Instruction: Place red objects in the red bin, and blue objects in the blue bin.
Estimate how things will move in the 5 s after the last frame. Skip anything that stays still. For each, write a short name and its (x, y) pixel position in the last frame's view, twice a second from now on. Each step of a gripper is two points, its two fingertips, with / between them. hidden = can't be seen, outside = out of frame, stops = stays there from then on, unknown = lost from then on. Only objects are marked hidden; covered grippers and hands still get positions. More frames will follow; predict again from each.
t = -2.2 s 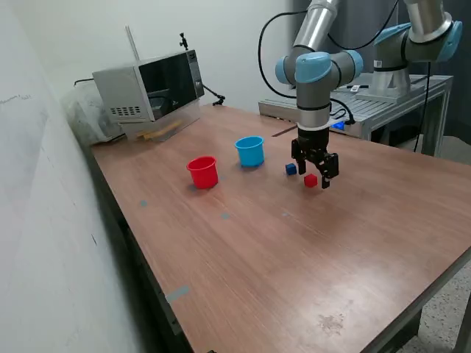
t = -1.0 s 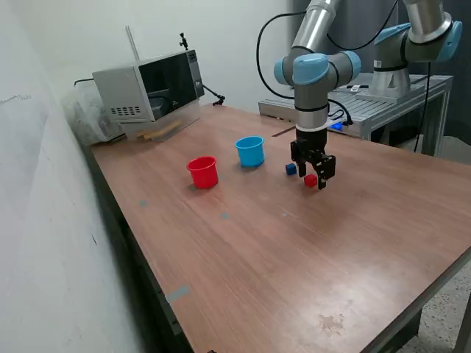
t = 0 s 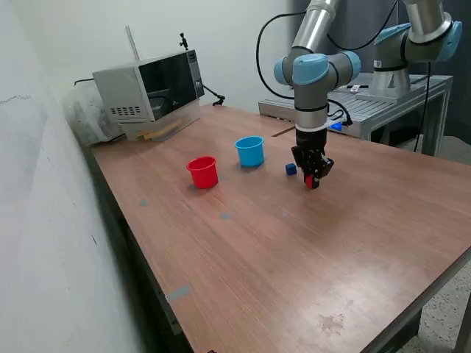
red cube: (311, 182) (281, 164) (243, 145) (219, 136) (211, 135) (208, 141) (205, 147) (200, 149) (200, 151) hidden hidden
gripper: (312, 184)/(312, 184) (289, 172)/(289, 172) (240, 149)/(240, 149) (220, 140)/(220, 140) (211, 139)/(211, 139) (209, 146)/(209, 146) (206, 152)/(206, 152) (199, 153)/(199, 153) (199, 148)/(201, 156) (203, 144)/(208, 157) (227, 121)/(236, 132)

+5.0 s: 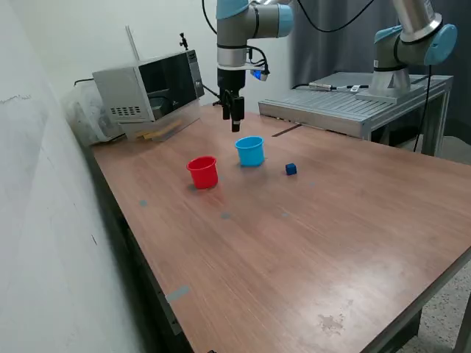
gripper: (227, 121)/(236, 132) (265, 122)/(275, 134) (279, 127)/(288, 139) (289, 134)/(300, 147) (291, 148)/(301, 162) (291, 154)/(302, 168) (290, 155)/(301, 168) (288, 156)/(300, 169) (289, 158)/(302, 170) stops

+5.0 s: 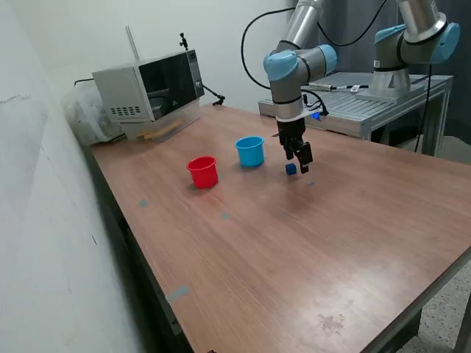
blue cube: (291, 169) (291, 169) (291, 169) (291, 169) (291, 169) (290, 169) (289, 170) (284, 154) (274, 134) (258, 126) hidden
gripper: (291, 160)/(305, 172) (289, 160)/(302, 172) (287, 161)/(300, 173) (287, 162)/(299, 174) (286, 162)/(298, 174) (292, 171)/(292, 171) (291, 171)/(291, 171) (285, 156)/(285, 156) (274, 136)/(274, 136) (259, 129)/(259, 129) (255, 130)/(255, 130)

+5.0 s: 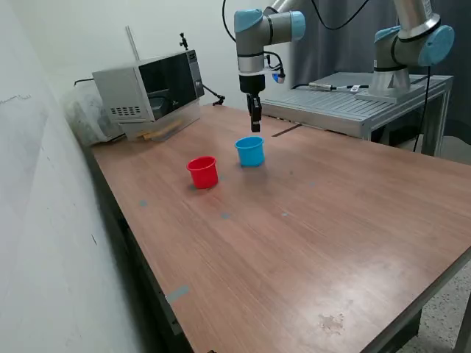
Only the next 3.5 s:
gripper: (255, 130)/(255, 130) (254, 132)/(254, 132) (251, 132)/(251, 132) (249, 124)/(252, 135) (262, 112)/(269, 121) (304, 68)/(322, 72) (342, 9)/(370, 7) outside

